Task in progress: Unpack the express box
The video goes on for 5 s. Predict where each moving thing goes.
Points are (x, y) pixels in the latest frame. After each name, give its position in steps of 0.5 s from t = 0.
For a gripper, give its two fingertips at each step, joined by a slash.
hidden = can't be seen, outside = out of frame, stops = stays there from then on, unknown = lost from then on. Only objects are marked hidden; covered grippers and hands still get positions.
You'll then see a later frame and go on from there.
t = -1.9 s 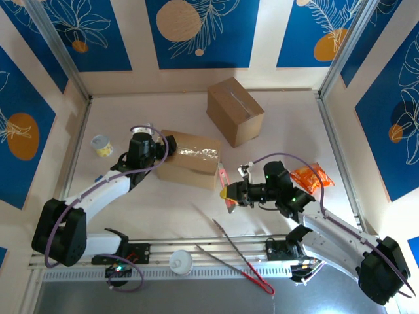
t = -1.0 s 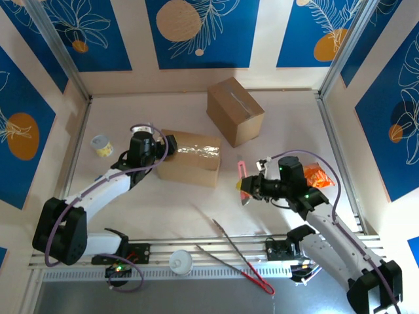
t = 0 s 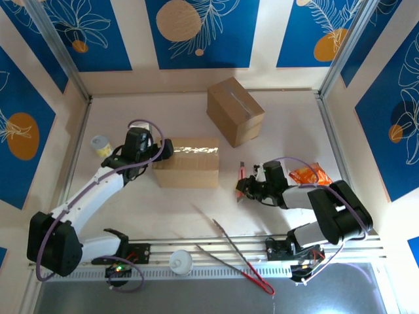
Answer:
robot's left gripper: (145, 150)/(168, 145) (143, 150)/(166, 147) (141, 150)/(165, 147) (137, 159)/(159, 155) (137, 186)/(147, 182) (157, 192)/(165, 187) (155, 171)/(164, 166) (143, 171)/(162, 162) (149, 164)/(169, 153) (161, 159)/(177, 148) (163, 161)/(179, 150)
robot's right gripper: (235, 187)/(237, 188) (235, 186)/(237, 188) (233, 182)/(238, 187) (250, 184)/(263, 196) (197, 125)/(213, 122) (182, 136)/(194, 135) (191, 157)/(204, 159) (192, 152)/(208, 156) (196, 152)/(216, 152) (197, 161)/(218, 158) (190, 157)/(212, 150)

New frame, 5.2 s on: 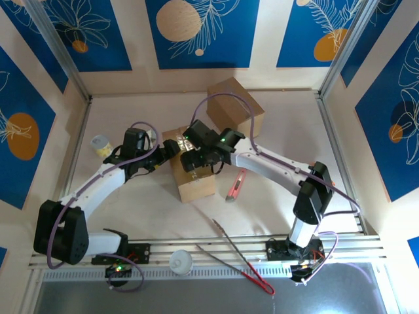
cardboard shipping box: (189, 164) (189, 163) (189, 162) (189, 161) (189, 160) (188, 155) (185, 141) (185, 149) (185, 150) (183, 150) (181, 151)
robot's left gripper: (164, 161)/(179, 150) (164, 161)/(179, 151) (164, 161)/(179, 150) (164, 162)/(179, 151) (163, 162)/(178, 151) (162, 161)/(178, 151) (160, 138)/(176, 131) (154, 142)/(172, 138) (166, 151)/(182, 150) (166, 151)/(184, 151) (162, 157)/(179, 157)
robot's right gripper: (189, 163)/(209, 155) (191, 164)/(208, 155) (192, 162)/(207, 153) (194, 160)/(206, 151) (200, 155)/(208, 148) (205, 147)/(206, 147) (210, 140)/(210, 140) (207, 152)/(207, 152) (206, 154)/(207, 154) (202, 155)/(202, 155) (200, 158)/(200, 158)

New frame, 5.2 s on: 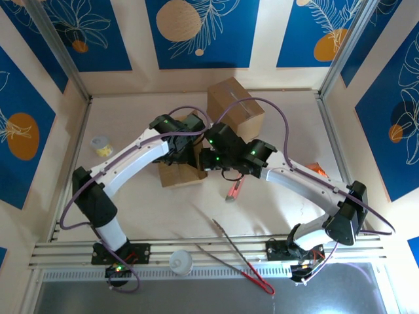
cardboard shipping box: (181, 152) (180, 151) (180, 150) (183, 151) (193, 156) (200, 154) (203, 147) (203, 146) (203, 150) (202, 151) (200, 152)
plush doll with striped shirt and orange shorts: (184, 152) (184, 151) (183, 150) (185, 150) (195, 155) (201, 153) (200, 145) (200, 144) (199, 149) (198, 151) (197, 151)
robot's left gripper: (160, 158)/(176, 158) (166, 154)/(166, 154) (163, 155)/(163, 155) (159, 159)/(159, 159) (173, 159)/(173, 159) (179, 160)/(179, 160) (179, 127)/(194, 131) (193, 125)/(209, 148) (189, 117)/(200, 137) (186, 116)/(195, 135) (188, 121)/(188, 121)
robot's right gripper: (202, 160)/(202, 160) (200, 158)/(200, 158) (202, 157)/(202, 157) (206, 159)/(206, 159) (214, 153)/(221, 153) (219, 157)/(224, 158) (219, 142)/(220, 142) (220, 137)/(220, 137) (217, 139)/(218, 139) (218, 141)/(218, 141) (218, 144)/(218, 144)

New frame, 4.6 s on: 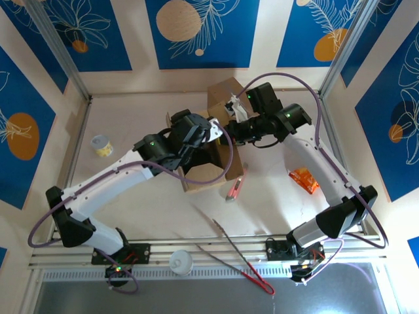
cardboard shipping box: (202, 152) (199, 152) (195, 152) (190, 151) (190, 152) (192, 154) (192, 155) (188, 151) (185, 147) (182, 144) (188, 151)
plush doll with striped shirt and orange shorts: (198, 151) (196, 152) (195, 152) (191, 155) (190, 158) (192, 160) (194, 160) (192, 158) (189, 156) (187, 153) (194, 156)
robot's left gripper: (187, 115)/(194, 133) (188, 120)/(188, 121) (183, 119)/(183, 119) (182, 124)/(182, 124) (176, 130)/(176, 130) (178, 129)/(178, 130) (181, 131)/(181, 131) (181, 132)/(181, 132) (183, 134)/(183, 134) (183, 134)/(183, 135) (181, 131)/(181, 131)
robot's right gripper: (218, 141)/(218, 141) (217, 144)/(218, 144) (216, 159)/(229, 152) (201, 163)/(201, 163) (190, 161)/(190, 161) (195, 179)/(197, 177) (196, 173)/(203, 168) (189, 168)/(200, 162) (189, 168)/(202, 163) (188, 160)/(194, 158) (196, 155)/(196, 155)

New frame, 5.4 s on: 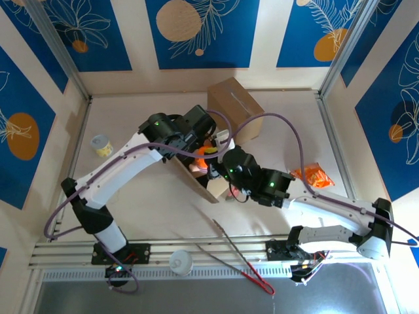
cardboard shipping box: (196, 162) (192, 161) (180, 158) (166, 137) (157, 122) stops
cardboard shipping box: (235, 112) (235, 112) (235, 112) (235, 112) (235, 112) (235, 112) (235, 112) (235, 112) (235, 112) (232, 117) (224, 130)
plush doll with striped shirt and orange shorts: (203, 161) (214, 151) (265, 128) (288, 135) (287, 145) (283, 148) stops
robot's left gripper: (181, 136)/(181, 136) (169, 136)/(169, 136) (151, 141)/(152, 141) (133, 131)/(133, 131) (124, 119)/(124, 119) (112, 109)/(135, 105) (109, 95)/(135, 90) (187, 114)/(210, 113) (212, 111)/(232, 106) (218, 116)/(236, 110) (204, 136)/(223, 130)
robot's right gripper: (207, 151)/(207, 151) (225, 140)/(225, 140) (278, 112)/(278, 112) (297, 122)/(298, 122) (297, 132)/(298, 132) (299, 130)/(301, 132) (291, 115)/(310, 126) (251, 91)/(269, 97) (243, 95)/(257, 102) (240, 104)/(251, 111) (225, 123)/(238, 129)

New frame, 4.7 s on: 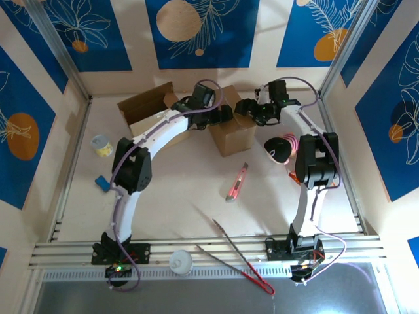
cardboard shipping box: (229, 121) (220, 135) (213, 148) (209, 156) (200, 159) (192, 163) (188, 167) stops
robot's left gripper: (212, 123)/(231, 118) (199, 142)/(218, 137) (194, 155)/(214, 150) (185, 165)/(206, 159) (180, 169)/(200, 161) (180, 174)/(205, 171) (177, 170)/(202, 169) (170, 172)/(194, 170) (133, 159)/(150, 153) (130, 171)/(141, 167) (132, 172)/(150, 164)
robot's right gripper: (234, 112)/(246, 119) (220, 129)/(234, 135) (217, 142)/(232, 148) (209, 151)/(226, 154) (200, 152)/(216, 150) (190, 157)/(206, 153) (185, 150)/(201, 145) (188, 150)/(206, 146) (221, 161)/(242, 160) (232, 180)/(251, 183) (237, 184)/(257, 199)

